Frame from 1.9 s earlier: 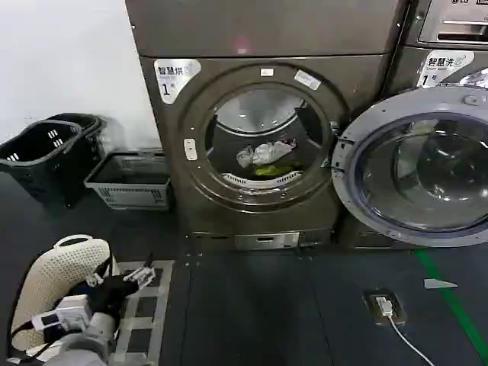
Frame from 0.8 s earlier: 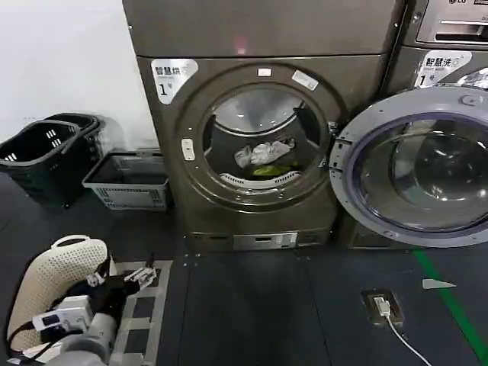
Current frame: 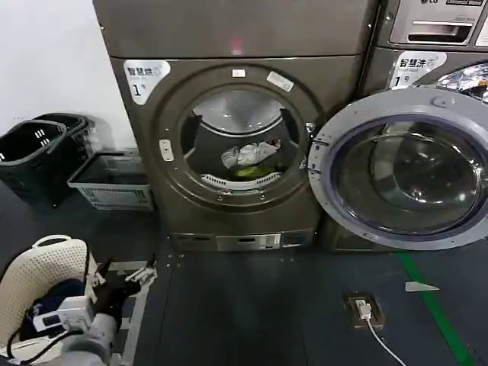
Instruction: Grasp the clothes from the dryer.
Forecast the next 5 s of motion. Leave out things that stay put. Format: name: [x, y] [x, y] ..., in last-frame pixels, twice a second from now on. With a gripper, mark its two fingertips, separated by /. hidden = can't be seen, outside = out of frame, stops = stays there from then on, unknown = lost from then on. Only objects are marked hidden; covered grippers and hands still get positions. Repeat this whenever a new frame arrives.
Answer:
yellow-green cloth: [255, 172] [242, 172] [231, 173] [222, 173] [220, 174] [219, 176] [219, 181] [219, 187] [220, 193] [221, 201] [219, 210]
robot gripper: [111, 257]/[155, 254] [113, 259]/[156, 254] [114, 259]/[156, 255] [115, 259]/[156, 255] [116, 259]/[158, 255] [117, 260]/[158, 256] [120, 260]/[160, 257] [123, 260]/[163, 257] [125, 260]/[165, 258] stops

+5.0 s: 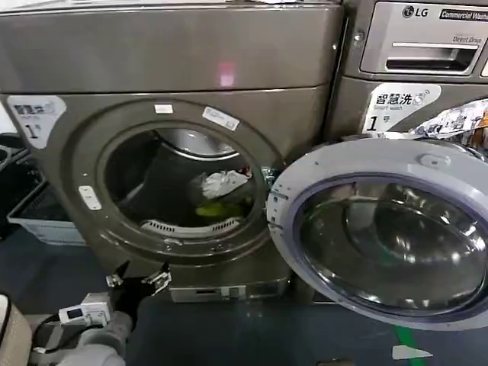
yellow-green cloth: [219, 210] [219, 222] [219, 232] [219, 243] [218, 254] [218, 260] stops
robot gripper: [129, 260]/[168, 259] [128, 259]/[168, 256] [129, 259]/[168, 257] [129, 259]/[168, 257] [129, 259]/[168, 257] [130, 253]/[170, 251] [138, 237]/[177, 236] [156, 227]/[187, 230] [172, 228]/[195, 244] [189, 229]/[203, 258] [199, 232]/[205, 262]

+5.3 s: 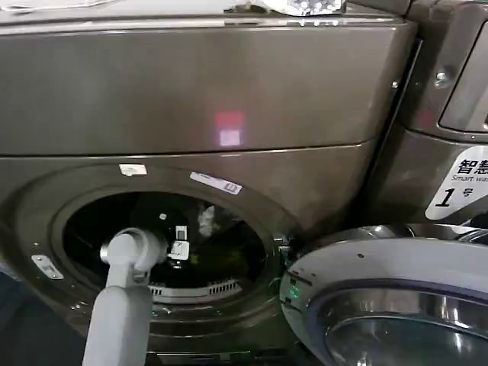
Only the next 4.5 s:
yellow-green cloth: [217, 259] [217, 259] [219, 260] [227, 261] [235, 256] [234, 244] [213, 218] [197, 219] stops
robot gripper: [204, 234]/[206, 263] [209, 230]/[210, 259] [217, 235]/[217, 261] [219, 240]/[218, 255] [221, 240]/[221, 245] [214, 224]/[216, 229] [193, 197]/[197, 199] [175, 195]/[180, 195] [170, 196]/[175, 197] [167, 197]/[172, 197]

